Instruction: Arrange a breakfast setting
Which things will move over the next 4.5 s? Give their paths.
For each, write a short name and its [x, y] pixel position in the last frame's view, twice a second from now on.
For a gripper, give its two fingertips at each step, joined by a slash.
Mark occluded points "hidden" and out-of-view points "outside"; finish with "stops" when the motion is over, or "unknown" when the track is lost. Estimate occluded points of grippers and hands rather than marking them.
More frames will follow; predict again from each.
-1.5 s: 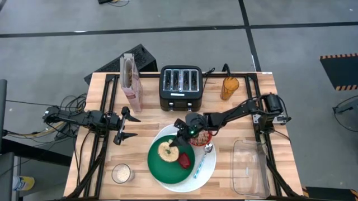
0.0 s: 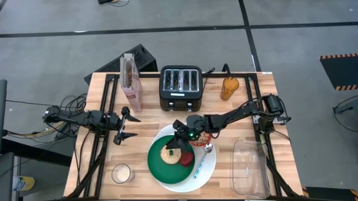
robot's right gripper: [167, 148]/[166, 145] [174, 135]/[173, 132] [199, 123]/[196, 117] [221, 117]/[220, 112] [228, 120]/[226, 115] [225, 121]/[224, 116] stops

